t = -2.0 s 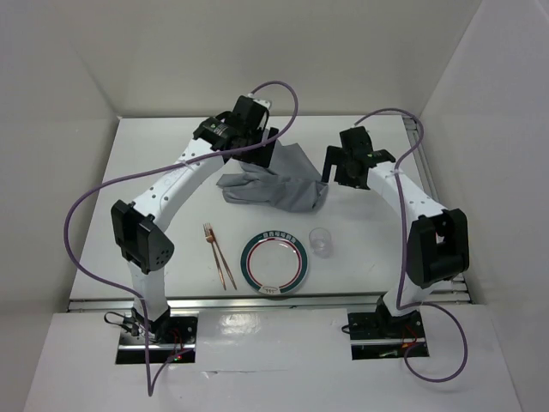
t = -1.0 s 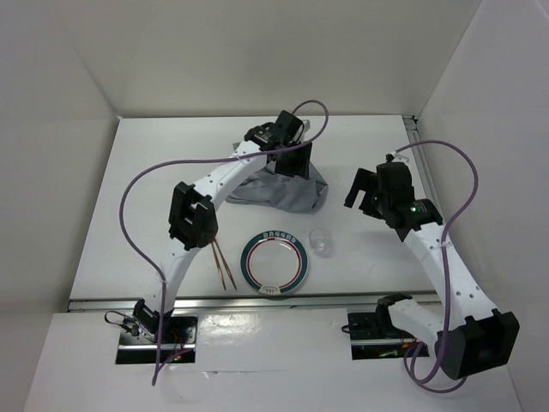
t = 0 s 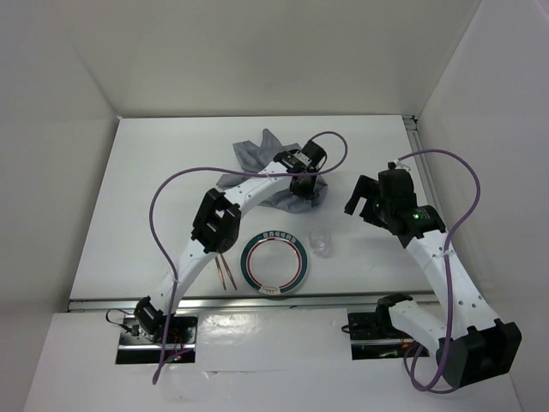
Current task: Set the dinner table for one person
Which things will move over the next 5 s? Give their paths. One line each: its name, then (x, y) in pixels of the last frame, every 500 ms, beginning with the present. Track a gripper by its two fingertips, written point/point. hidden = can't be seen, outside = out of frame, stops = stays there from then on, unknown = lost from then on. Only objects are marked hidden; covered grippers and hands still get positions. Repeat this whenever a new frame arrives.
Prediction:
grey cloth placemat: (273, 176) (266, 180) (260, 185) (259, 185) (247, 178) (260, 139) (263, 165) (264, 190) (264, 189) (264, 187) (266, 183)
robot's left gripper: (307, 198)/(307, 198) (274, 169)/(274, 169) (241, 210)/(241, 210) (238, 206)/(238, 206) (226, 180)/(226, 180) (194, 117)/(194, 117) (191, 208)/(199, 204) (183, 216)/(199, 207) (193, 236)/(205, 227) (199, 225)/(199, 225) (197, 209)/(197, 209)
robot's right gripper: (347, 206)/(375, 217) (330, 196)/(357, 204) (295, 169)/(315, 179) (289, 178)/(305, 187) (288, 163)/(288, 163) (323, 102)/(323, 102) (325, 218)/(342, 229) (330, 188)/(349, 199) (335, 202)/(354, 215) (335, 216)/(351, 233) (330, 226)/(331, 227)

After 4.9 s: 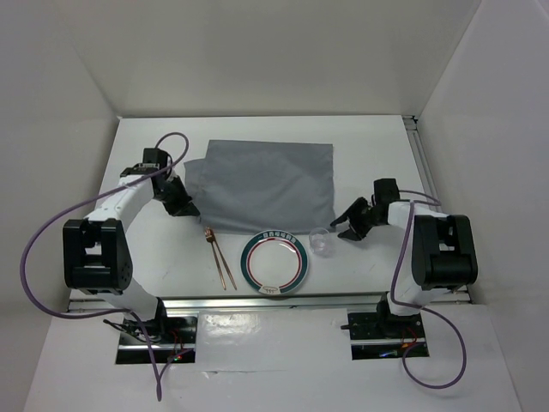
grey cloth placemat: (265, 186) (268, 175) (253, 166) (245, 170) (244, 171) (241, 164) (239, 145) (252, 146) (270, 171) (276, 183) (276, 183)
robot's left gripper: (197, 213)/(197, 213) (200, 164)/(200, 164) (200, 106)/(200, 106) (192, 138)/(192, 138) (181, 138)/(181, 138) (179, 139)/(179, 139) (181, 115)/(181, 115) (147, 90)/(147, 90) (199, 117)/(200, 116) (194, 154)/(206, 147) (190, 211)/(205, 204)
robot's right gripper: (331, 223)/(339, 234) (326, 160)/(326, 160) (324, 93)/(326, 94) (240, 212)/(261, 207) (238, 230)/(256, 218) (257, 216)/(257, 216) (291, 114)/(291, 114) (332, 81)/(332, 81) (325, 117)/(326, 117) (317, 142)/(339, 148) (337, 200)/(345, 204)

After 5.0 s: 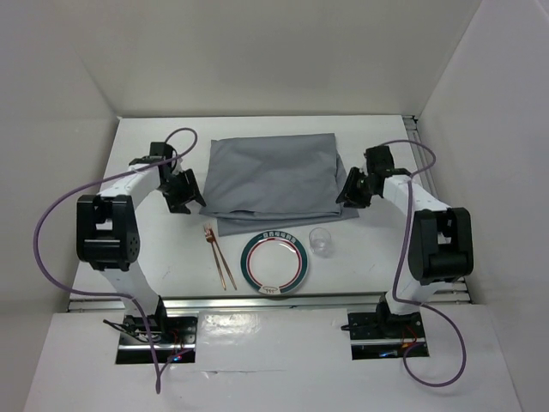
robot's left gripper: (190, 212)/(205, 204) (203, 208)/(208, 205) (208, 184)/(208, 184) (207, 179)/(207, 179) (206, 178)/(206, 178) (206, 178)/(206, 178) (207, 144)/(207, 144) (212, 199)/(212, 199) (214, 197)/(214, 197) (213, 199)/(214, 198) (200, 209)/(214, 202)
robot's right gripper: (337, 200)/(345, 204) (339, 200)/(353, 208) (331, 204)/(340, 211) (320, 197)/(332, 204) (318, 205)/(333, 212) (327, 206)/(327, 206) (345, 149)/(345, 149) (348, 201)/(348, 201) (348, 197)/(348, 197) (353, 186)/(353, 186) (344, 197)/(361, 207)

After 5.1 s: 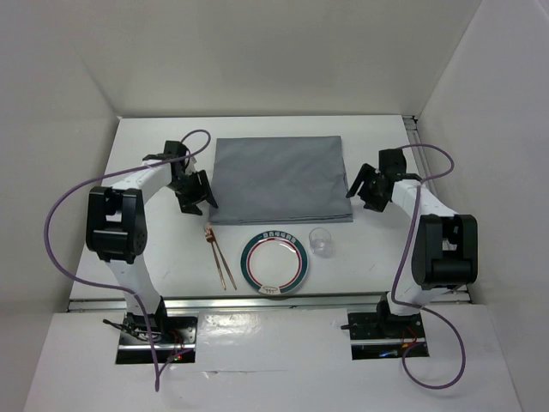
grey cloth placemat: (280, 180) (280, 180) (275, 175) (272, 181) (273, 191) stops
clear drinking glass: (321, 241) (321, 241) (321, 241) (321, 241) (321, 241) (321, 241) (321, 241) (321, 240) (322, 152) stops
robot's left gripper: (202, 213)/(216, 206) (215, 215)/(215, 215) (212, 199)/(212, 199) (206, 219)/(206, 219) (205, 227)/(205, 227) (191, 200)/(201, 195) (185, 193)/(194, 189) (187, 197)/(195, 193) (189, 189)/(197, 185) (192, 198)/(201, 195) (200, 208)/(216, 204)
robot's right gripper: (348, 195)/(365, 206) (344, 209)/(355, 217) (338, 204)/(338, 204) (335, 219)/(335, 219) (341, 228)/(341, 228) (336, 197)/(354, 207) (317, 227)/(337, 234) (331, 238)/(331, 238) (333, 154)/(333, 154) (332, 155)/(332, 155) (326, 152)/(343, 159)

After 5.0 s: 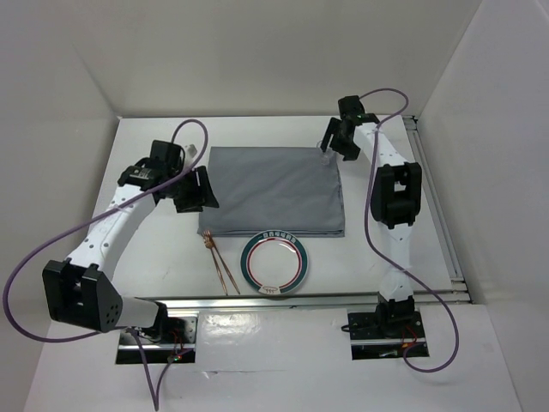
green-rimmed white plate: (274, 263) (276, 263) (278, 263) (281, 243) (278, 191) (279, 183) (276, 186) stops
robot's left gripper: (202, 209)/(217, 204) (223, 248)/(242, 247) (236, 261)/(254, 259) (251, 255)/(251, 255) (246, 187)/(246, 187) (252, 186)/(252, 186) (249, 189)/(250, 188) (237, 176)/(252, 172) (209, 258)/(215, 256) (210, 262)/(217, 259) (209, 255)/(210, 254)
robot's right gripper: (324, 152)/(344, 159) (329, 130)/(354, 141) (347, 165)/(375, 176) (351, 169)/(379, 180) (354, 171)/(382, 183) (357, 174)/(386, 186) (355, 179)/(384, 190) (353, 179)/(381, 191) (348, 187)/(375, 197) stops

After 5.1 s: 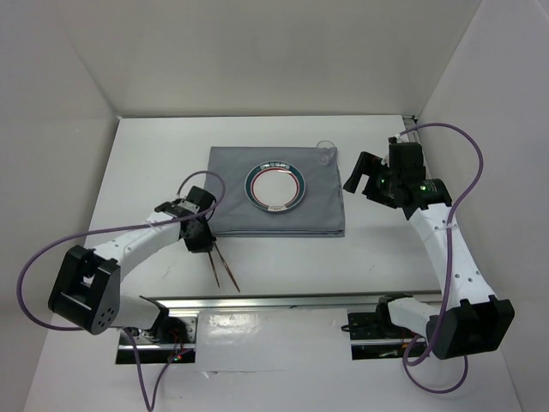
copper fork: (209, 252) (216, 215) (233, 195) (233, 192) stops
copper knife: (224, 260) (224, 260) (224, 260) (224, 260) (224, 260) (224, 260) (224, 260) (225, 260) (228, 258) (242, 240) (313, 191)
robot's left gripper: (208, 249)/(209, 249) (213, 208)/(214, 208) (233, 191)/(234, 191) (233, 188)/(233, 188) (229, 188)/(238, 188) (213, 182)/(224, 180) (207, 256)/(219, 251) (221, 260)/(229, 256) (228, 261)/(228, 261) (229, 238)/(229, 238) (312, 194)/(312, 194)
robot's right gripper: (346, 186)/(373, 196) (345, 187)/(372, 197) (349, 186)/(377, 196) (349, 193)/(377, 204) (349, 194)/(377, 205) (346, 192)/(373, 203) (343, 194)/(369, 204) (342, 195)/(368, 205) (342, 195)/(368, 205) (342, 198)/(368, 208) (351, 198)/(379, 208)

